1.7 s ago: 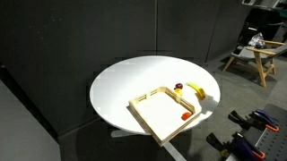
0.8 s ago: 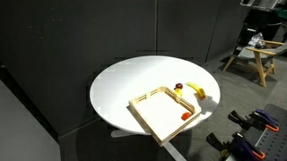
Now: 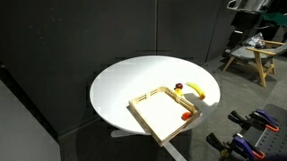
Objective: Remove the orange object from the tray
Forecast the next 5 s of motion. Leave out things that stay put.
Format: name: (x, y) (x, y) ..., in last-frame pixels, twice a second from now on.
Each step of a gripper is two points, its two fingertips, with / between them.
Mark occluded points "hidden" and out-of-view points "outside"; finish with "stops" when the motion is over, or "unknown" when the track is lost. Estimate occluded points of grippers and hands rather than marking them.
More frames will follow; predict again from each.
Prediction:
gripper: (226, 54)/(224, 58) (219, 56)/(217, 61) (213, 61)/(210, 67) (208, 65)/(205, 72) (207, 69)/(203, 76) (207, 70)/(203, 76) (207, 70)/(203, 76) (204, 72)/(201, 79) (196, 76)/(194, 84) (190, 83)/(188, 92) (186, 89)/(184, 99)

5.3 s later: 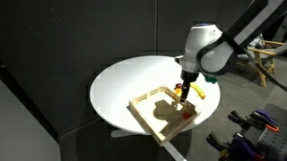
gripper: (185, 91)/(182, 101) (184, 92)/(179, 102) (184, 93)/(179, 102) (184, 93)/(179, 103) (184, 94)/(179, 103) (184, 94)/(179, 103) (184, 94)/(179, 104) (184, 95)/(179, 105) (183, 98)/(179, 108) (182, 99)/(178, 110) (180, 101)/(177, 112)

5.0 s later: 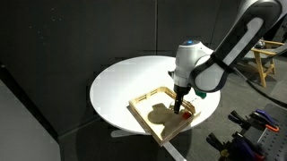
gripper: (180, 101)/(177, 112) (181, 102)/(177, 113) (181, 103)/(177, 113) (181, 103)/(178, 114) (182, 104)/(179, 115) (182, 105)/(179, 116) (183, 105)/(180, 116) (184, 104)/(180, 115) (185, 105)/(180, 116) stops

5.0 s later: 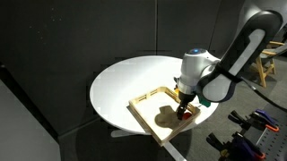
orange-red toy strawberry: (186, 116) (186, 116) (186, 116) (186, 116) (186, 116) (185, 114) (184, 112) (184, 107) (185, 99) (186, 91) (190, 85)
gripper: (185, 107)/(180, 118) (185, 107)/(180, 118) (186, 108)/(181, 119) (187, 108)/(182, 119) (186, 111)/(183, 119) (185, 111)/(182, 116) (182, 108)/(180, 113) (183, 104)/(180, 109) (184, 95)/(181, 100) (186, 88)/(183, 92) (190, 82)/(187, 85)

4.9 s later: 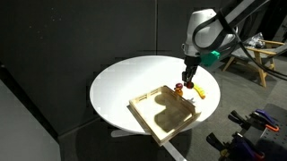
orange-red toy strawberry: (189, 85) (191, 82) (193, 79) (195, 76) (195, 76) (195, 76) (196, 72) (199, 70) (203, 71) (206, 71) (208, 75)
gripper: (189, 83)/(186, 86) (192, 79)/(188, 81) (195, 75)/(190, 77) (197, 74)/(192, 76) (197, 75)/(192, 76) (197, 75)/(192, 76) (198, 71)/(193, 72) (201, 69)/(196, 70) (205, 70)/(200, 71) (209, 70)/(204, 71) (211, 74)/(206, 75)

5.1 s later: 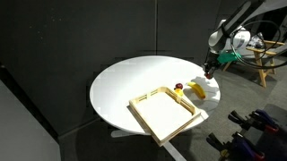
orange-red toy strawberry: (209, 76) (209, 79) (210, 80) (210, 81) (210, 82) (210, 83) (209, 85) (207, 87) stops
gripper: (211, 75)/(206, 76) (210, 78)/(206, 79) (211, 79)/(207, 81) (212, 81)/(207, 82) (212, 82)/(207, 83) (212, 82)/(207, 83) (214, 80)/(205, 83) (214, 79)/(205, 82) (211, 77)/(202, 80) (208, 77)/(200, 81) (210, 75)/(203, 80)

